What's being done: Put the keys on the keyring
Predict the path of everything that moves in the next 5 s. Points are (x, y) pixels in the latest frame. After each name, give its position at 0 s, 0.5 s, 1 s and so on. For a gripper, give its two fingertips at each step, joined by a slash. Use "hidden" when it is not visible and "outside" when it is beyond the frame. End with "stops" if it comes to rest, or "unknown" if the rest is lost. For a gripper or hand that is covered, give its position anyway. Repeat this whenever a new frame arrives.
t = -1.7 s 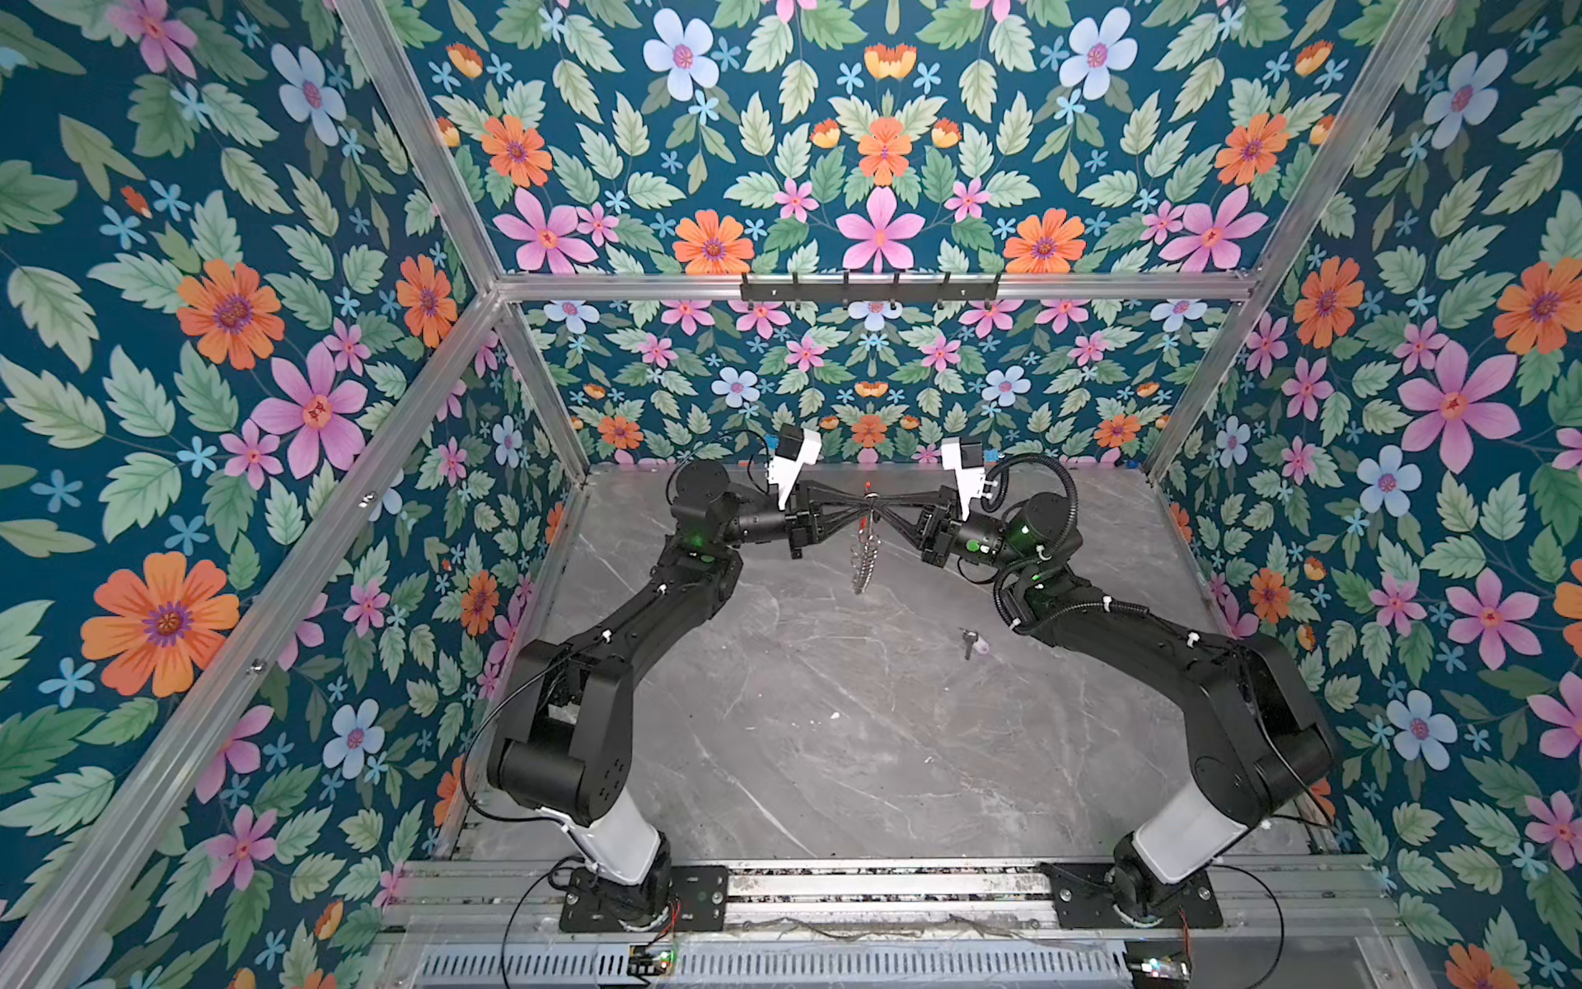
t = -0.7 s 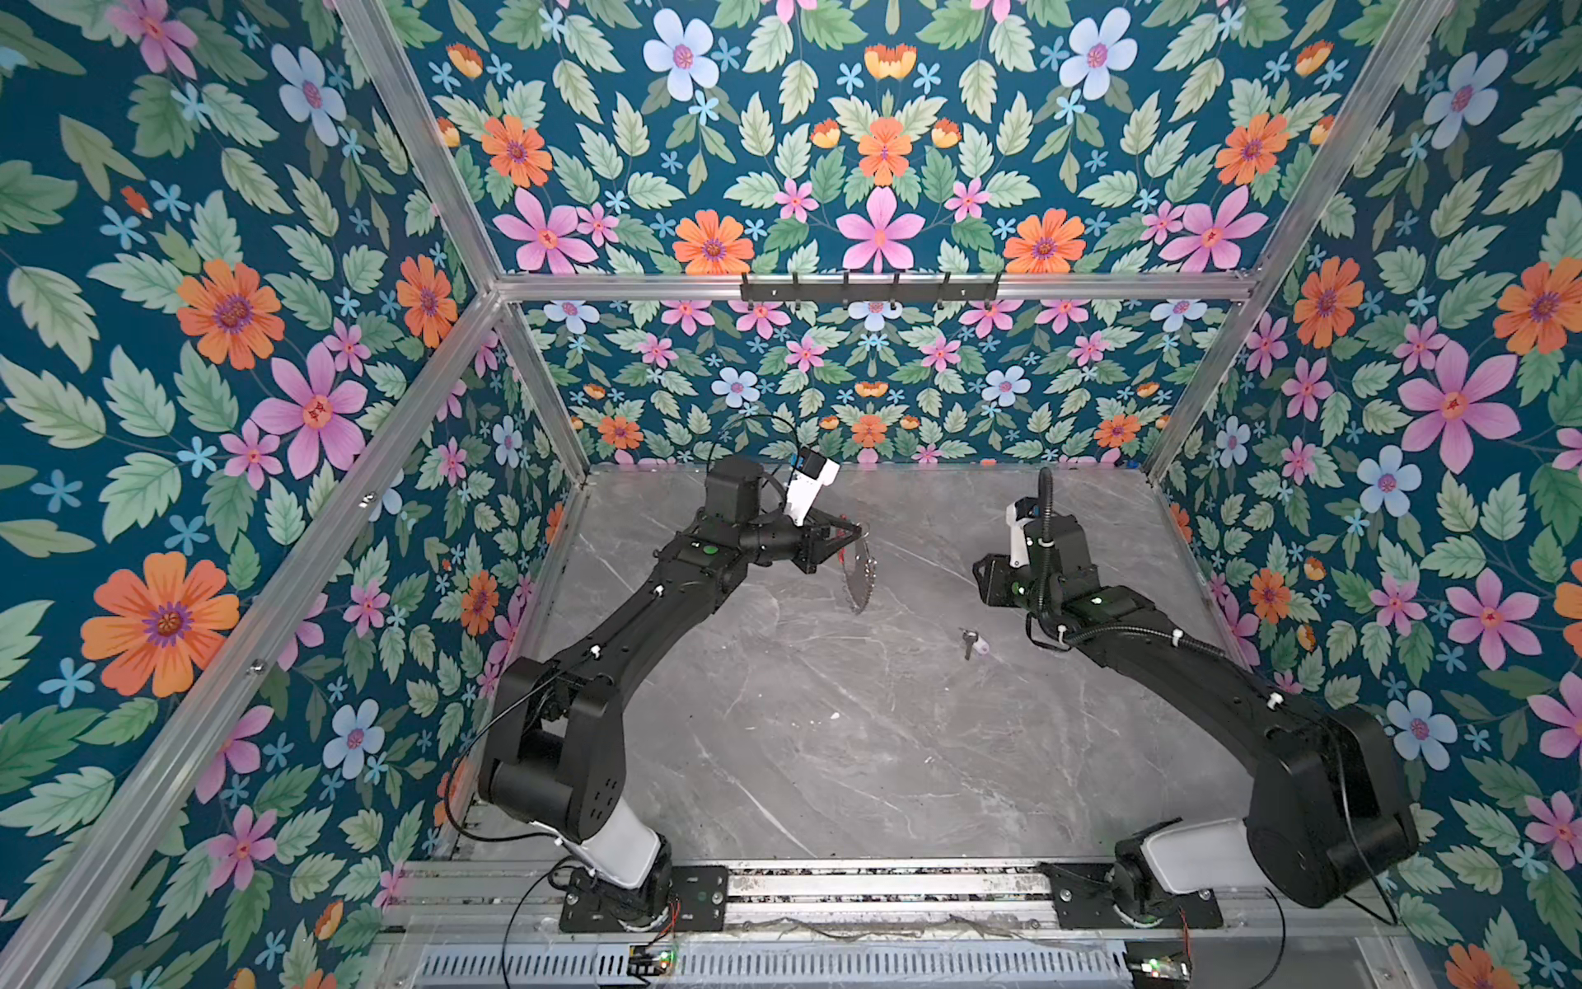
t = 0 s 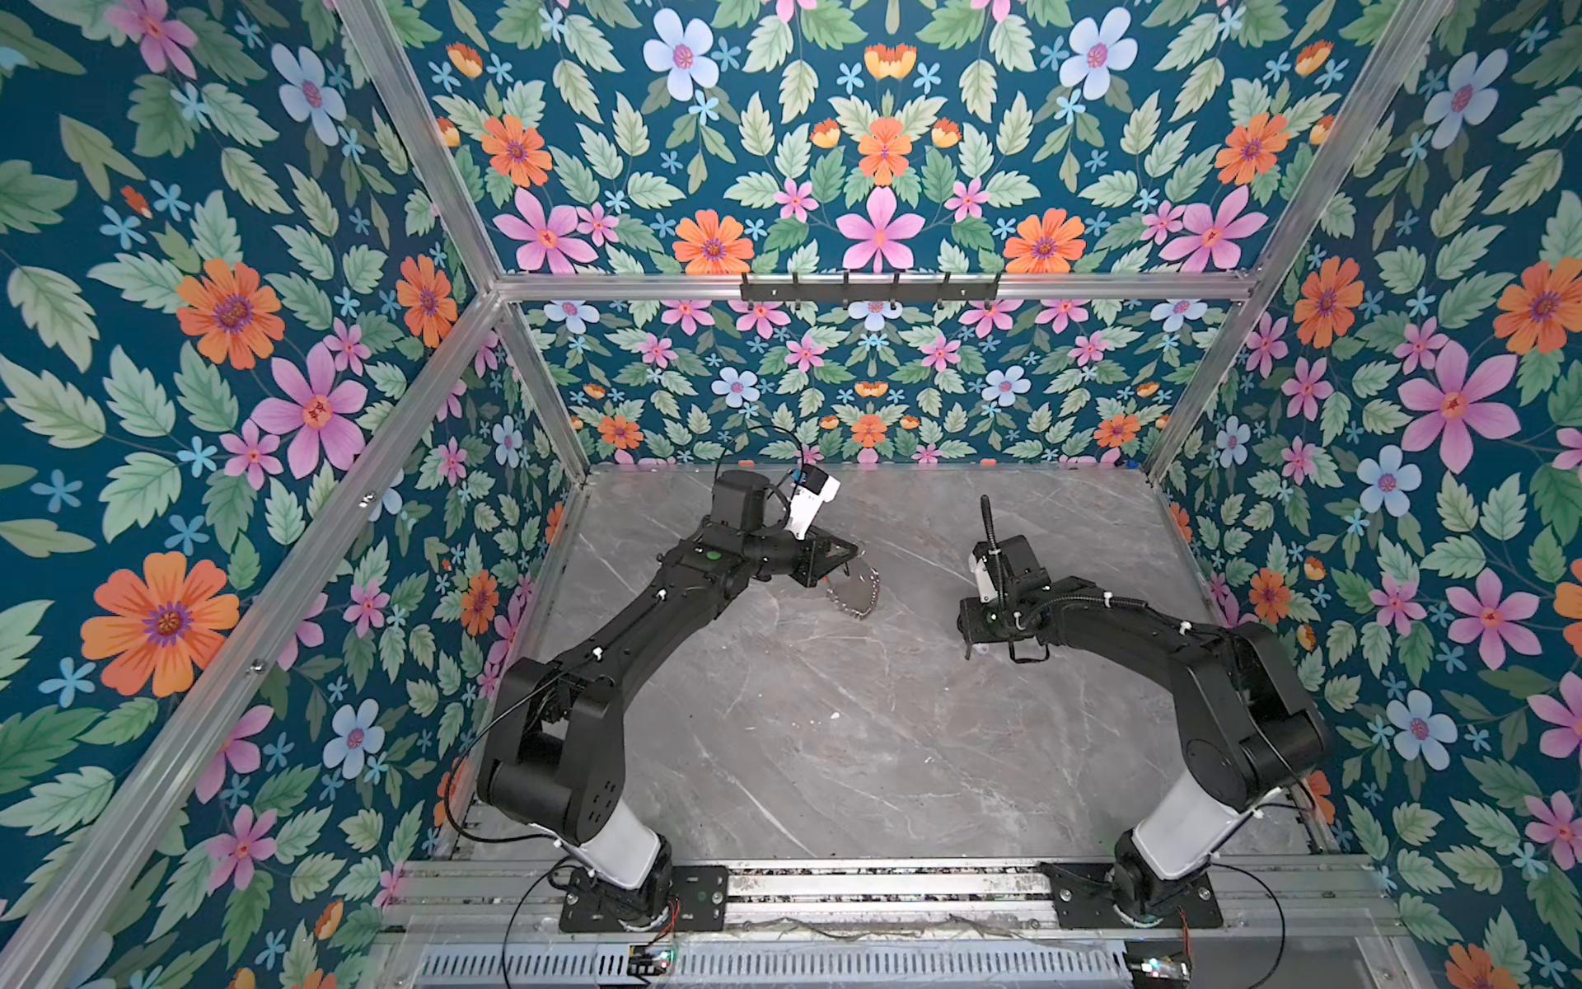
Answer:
metal keyring with red handle: (853, 586) (856, 586) (862, 590) (863, 591) (860, 586) (868, 593) (873, 596) (874, 597) (870, 594) (868, 602) (882, 599)
robot's left gripper: (859, 552)/(859, 552) (862, 549)/(862, 549) (865, 552)/(865, 552) (866, 553)/(866, 553) (868, 551)/(868, 551) (870, 550)/(870, 550) (871, 551)/(871, 551) (872, 553)/(872, 553) (872, 553)/(872, 553) (870, 569)/(870, 569) (893, 548)/(893, 548)
robot's right gripper: (960, 627)/(984, 625) (969, 624)/(999, 630) (949, 635)/(975, 645) (955, 621)/(974, 625) (954, 631)/(966, 630) (955, 631)/(966, 631) (954, 633)/(964, 632) (957, 634)/(963, 634) (964, 636)/(965, 636) (962, 621)/(962, 621) (942, 585)/(943, 585)

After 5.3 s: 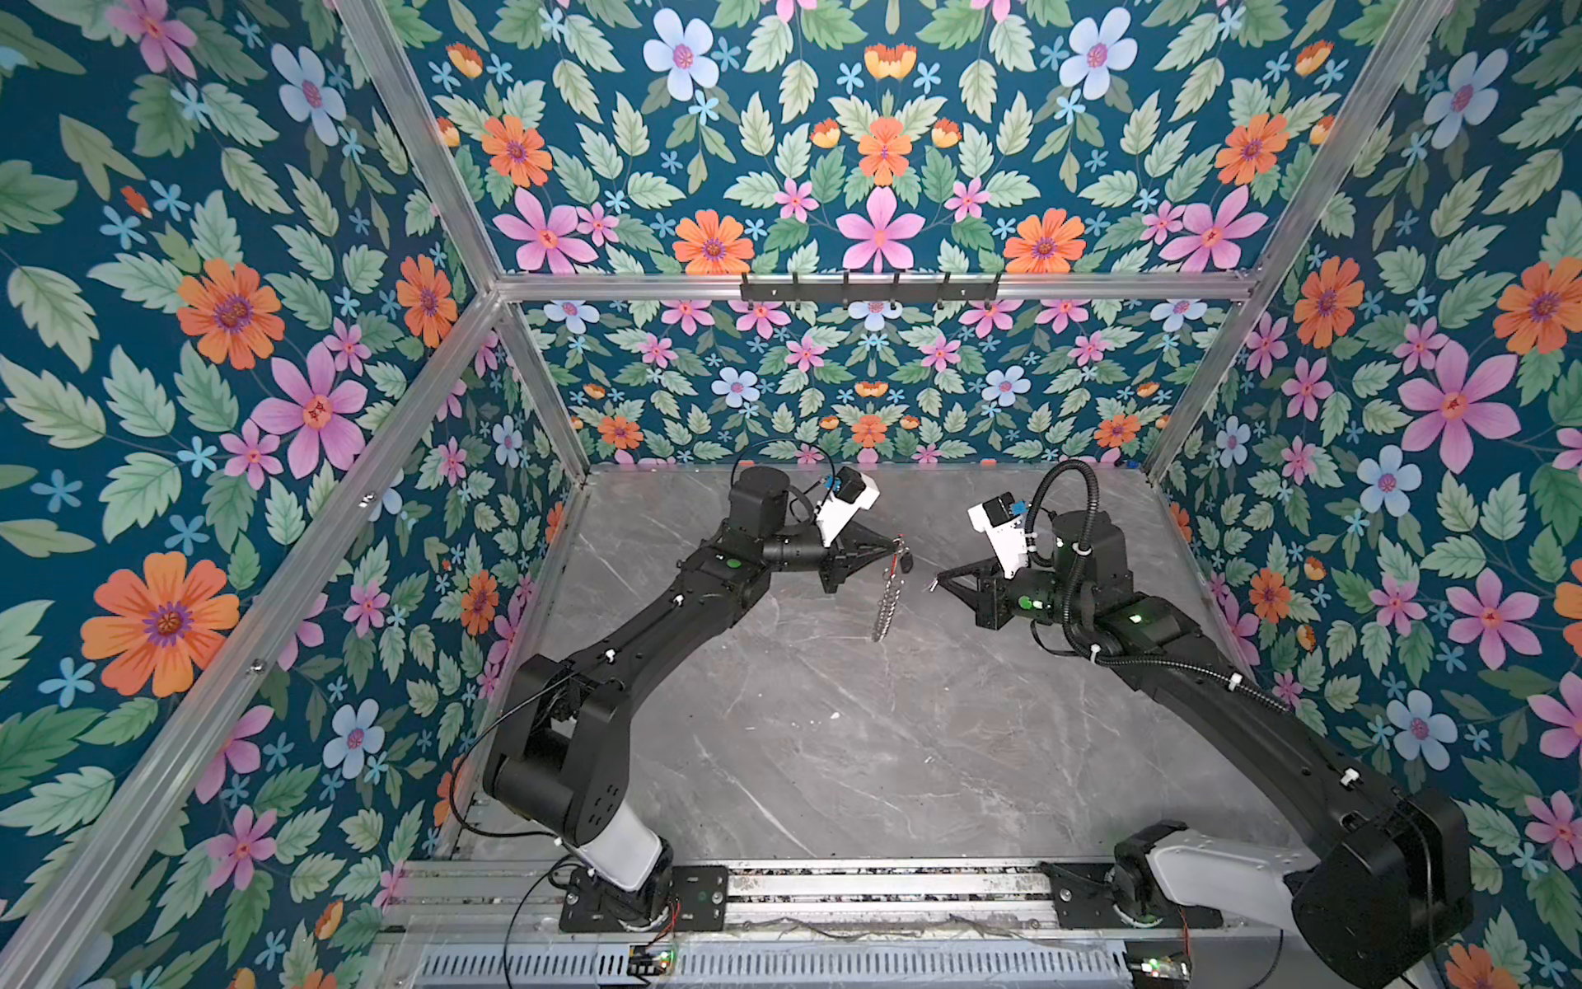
key with lilac head: (934, 584) (931, 569) (920, 555) (924, 556) (930, 558) (939, 561) (926, 552) stops
robot's right gripper: (938, 579)/(938, 579) (933, 563)/(933, 563) (921, 549)/(921, 549) (921, 554)/(922, 554) (929, 552)/(929, 552) (939, 560)/(939, 560) (928, 549)/(928, 549) stops

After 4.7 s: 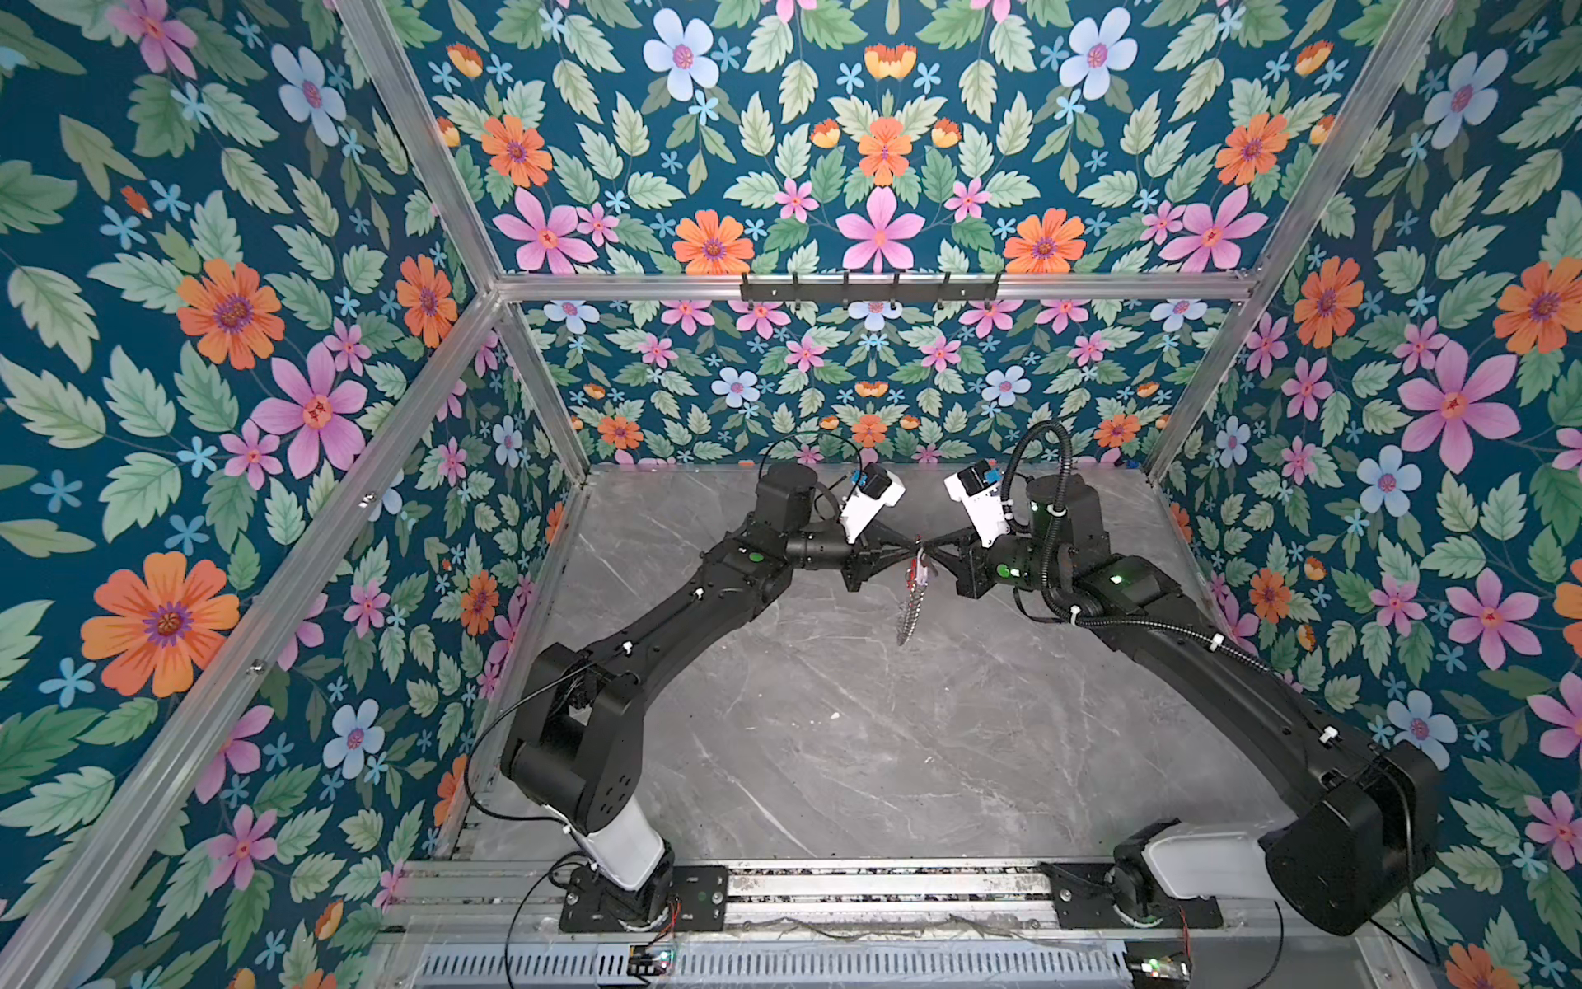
robot's left gripper: (921, 551)/(921, 551) (920, 551)/(920, 551) (917, 548)/(917, 548) (922, 534)/(922, 534) (927, 528)/(927, 528) (927, 530)/(927, 530) (927, 530)/(927, 530) (928, 531)/(928, 531) (925, 533)/(925, 533) (925, 531)/(925, 531) (926, 509)/(926, 509)
robot's right gripper: (926, 547)/(926, 546) (932, 544)/(932, 544) (933, 544)/(933, 544) (951, 540)/(951, 540) (936, 538)/(936, 538) (934, 530)/(934, 530) (937, 528)/(937, 528) (933, 527)/(934, 527) (942, 525)/(943, 525) (940, 533)/(940, 533) (948, 531)/(960, 527)

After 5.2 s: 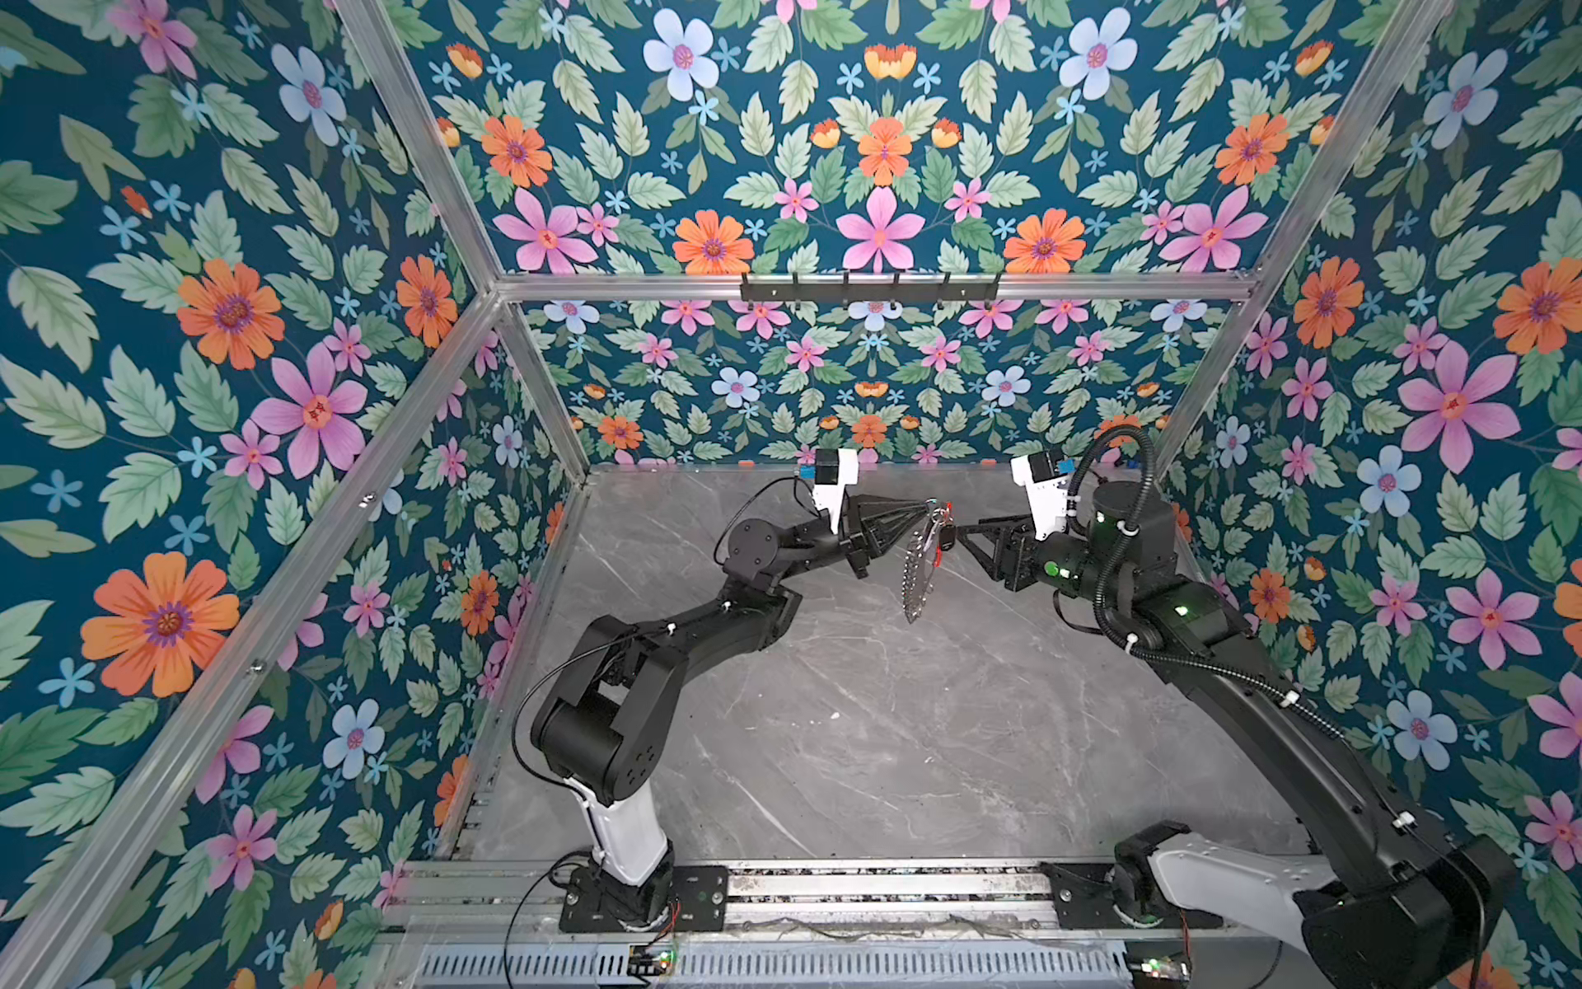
metal keyring with red handle: (925, 561) (921, 560) (919, 557) (917, 550) (915, 553) (920, 565) (915, 591) (915, 586) (905, 586) (909, 574) (911, 567)
key with lilac head: (937, 532) (931, 527) (929, 522) (929, 519) (929, 528) (931, 542) (927, 564) (925, 566) (917, 564) (916, 551) (915, 543)
robot's left gripper: (925, 506)/(925, 506) (925, 505)/(925, 505) (922, 494)/(922, 494) (922, 490)/(922, 490) (926, 491)/(926, 491) (919, 520)/(923, 534) (907, 528)/(909, 543) (912, 534)/(912, 545) (915, 538)/(915, 538) (913, 542)/(913, 542) (906, 523)/(906, 523)
robot's right gripper: (958, 531)/(977, 525) (953, 509)/(971, 500) (936, 499)/(946, 493) (932, 497)/(937, 494) (933, 493)/(933, 493) (933, 506)/(933, 506) (926, 539)/(926, 539) (919, 543)/(920, 543) (916, 543)/(916, 543) (917, 545)/(923, 539) (937, 523)/(951, 514)

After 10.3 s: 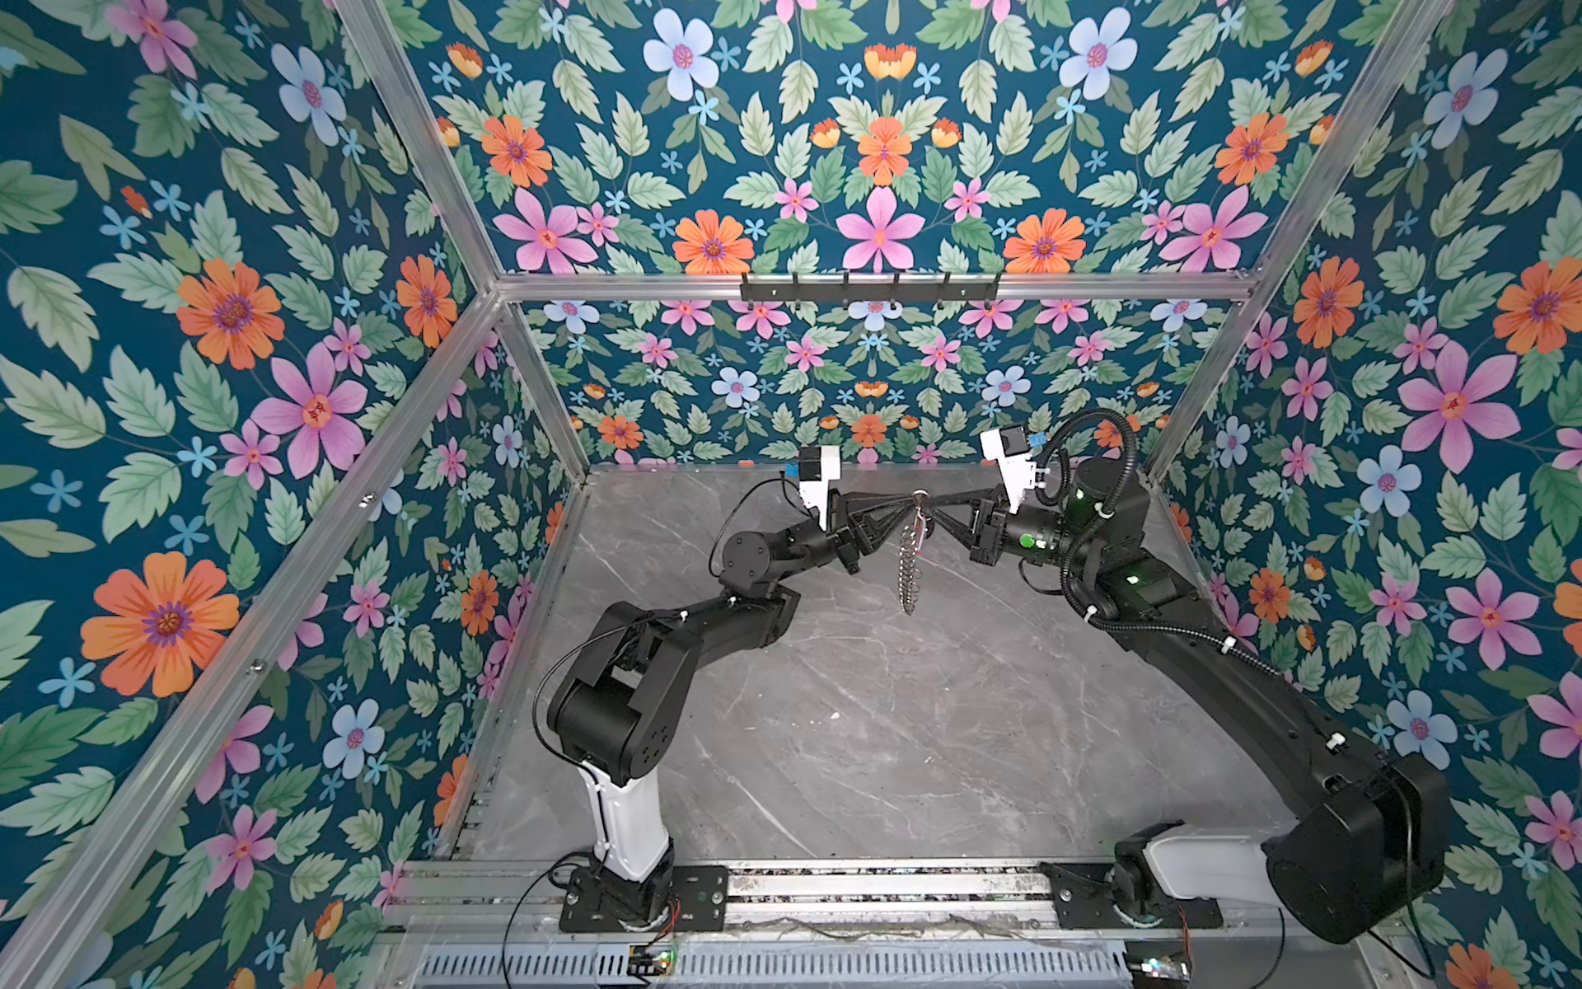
metal keyring with red handle: (910, 556) (912, 556) (895, 591) (909, 589) (902, 590) (895, 590) (898, 587) (898, 581) (893, 570) stops
key with lilac head: (917, 524) (920, 532) (907, 566) (919, 575) (913, 572) (907, 567) (904, 557) (902, 549) (899, 547) stops
robot's left gripper: (914, 500)/(914, 500) (903, 500)/(907, 513) (904, 507)/(907, 526) (905, 528)/(906, 547) (908, 542)/(908, 542) (904, 547)/(904, 547) (900, 521)/(900, 521) (901, 527)/(901, 527) (896, 524)/(896, 524) (895, 519)/(895, 519) (895, 510)/(895, 510)
robot's right gripper: (923, 505)/(923, 504) (926, 511)/(926, 511) (910, 547)/(910, 547) (912, 549)/(912, 549) (911, 550)/(911, 550) (907, 548)/(914, 541) (914, 535)/(922, 527) (907, 531)/(916, 520) (914, 532)/(916, 528) (911, 526)/(911, 526) (899, 532)/(899, 532)

